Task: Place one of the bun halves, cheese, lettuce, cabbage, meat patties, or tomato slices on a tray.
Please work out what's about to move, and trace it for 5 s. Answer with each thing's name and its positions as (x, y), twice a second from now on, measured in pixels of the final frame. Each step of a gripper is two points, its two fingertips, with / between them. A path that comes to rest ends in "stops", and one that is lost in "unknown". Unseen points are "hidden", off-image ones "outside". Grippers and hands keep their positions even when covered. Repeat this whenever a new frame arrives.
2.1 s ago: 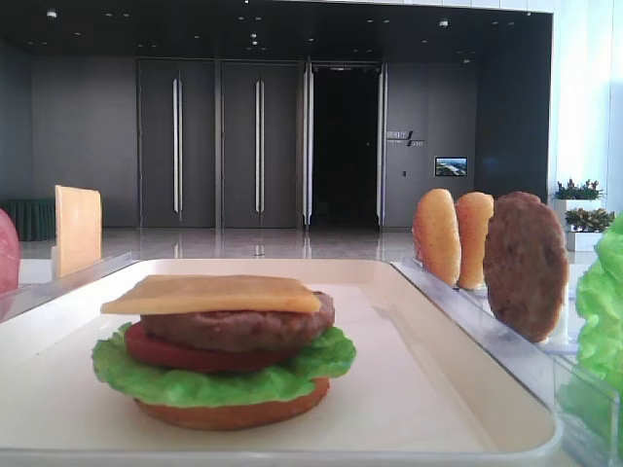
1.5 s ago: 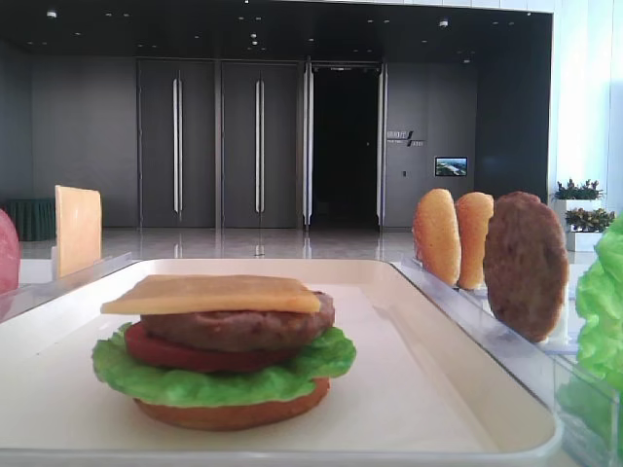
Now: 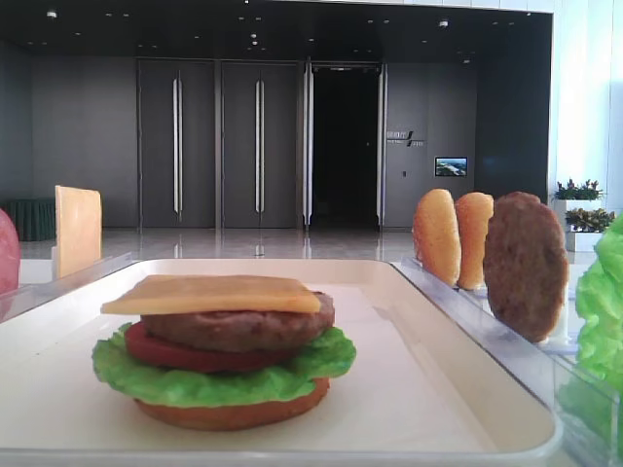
robot's right gripper: outside outside outside outside outside (483, 52)/(554, 61) (388, 96)/(450, 106) (388, 136)/(449, 144) (392, 166)/(453, 171) (384, 195)/(443, 200) (386, 216)/(444, 220)

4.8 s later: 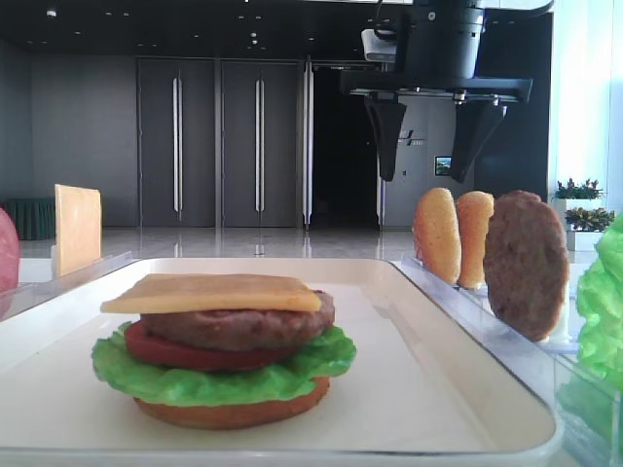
sesame top bun half: (437, 237) (437, 237) (437, 237) (435, 237) (433, 226) (413, 155) (406, 109) (443, 96) (520, 71) (597, 46) (536, 9)
robot's right gripper: (381, 200)/(439, 205) (385, 216)/(442, 220) (383, 230)/(437, 234) (405, 234)/(428, 235) (408, 230)/(430, 231) (377, 137)/(397, 140) (367, 83)/(385, 88) (396, 60)/(420, 67) outside outside outside

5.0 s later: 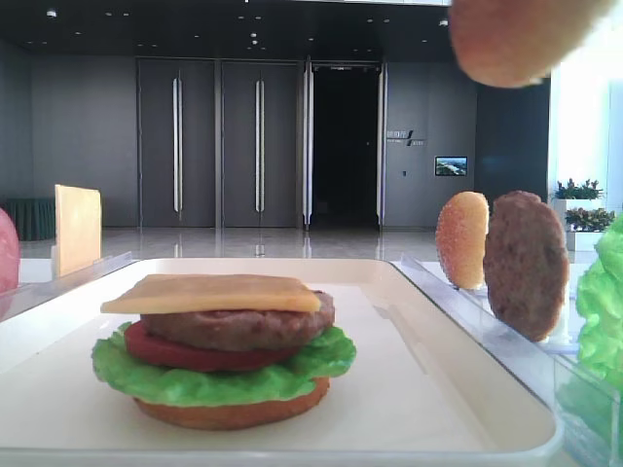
sesame top bun half: (531, 6) (297, 0) (295, 0) (284, 43) (217, 100) (178, 151) (178, 187) (180, 195) (182, 203) (193, 206) (183, 207)
robot's right gripper: outside outside outside outside (184, 30)/(194, 68) (170, 36)/(180, 72) (173, 87)/(184, 122) (198, 81)/(207, 114) (180, 109)/(189, 141) (199, 122)/(208, 152) (192, 111)/(201, 142)

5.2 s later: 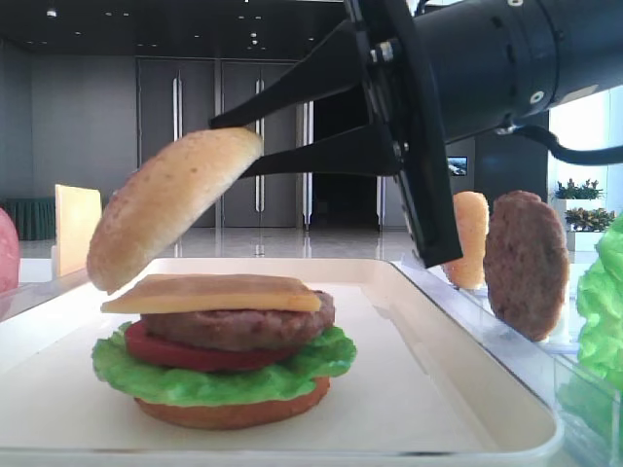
sesame top bun half: (172, 207) (194, 209) (200, 214) (200, 217) (203, 225) (218, 244) (233, 251) (230, 244) (235, 253) (236, 259) (236, 260)
robot's right gripper: (170, 109)/(180, 142) (198, 118)/(207, 149) (200, 127)/(209, 157) (200, 132)/(210, 163) (192, 112)/(218, 192) (183, 98)/(223, 217) (193, 149)/(244, 264) (188, 125)/(245, 242) (188, 121)/(265, 230) (227, 103)/(315, 194) (343, 36)/(419, 66)

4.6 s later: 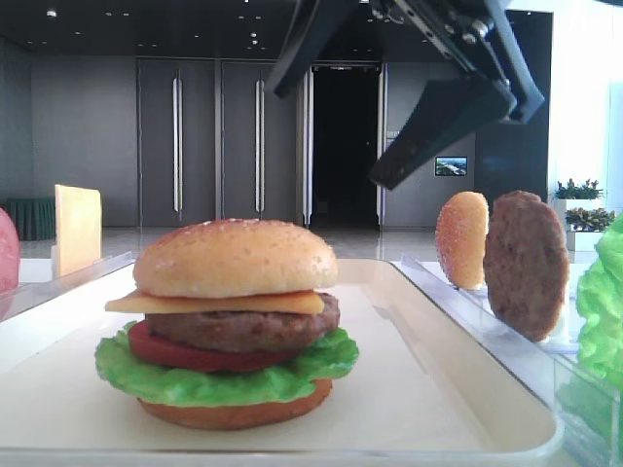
robot's right gripper: (221, 75)/(313, 165) (373, 20)/(445, 39) (512, 11)/(584, 15) outside outside outside stops

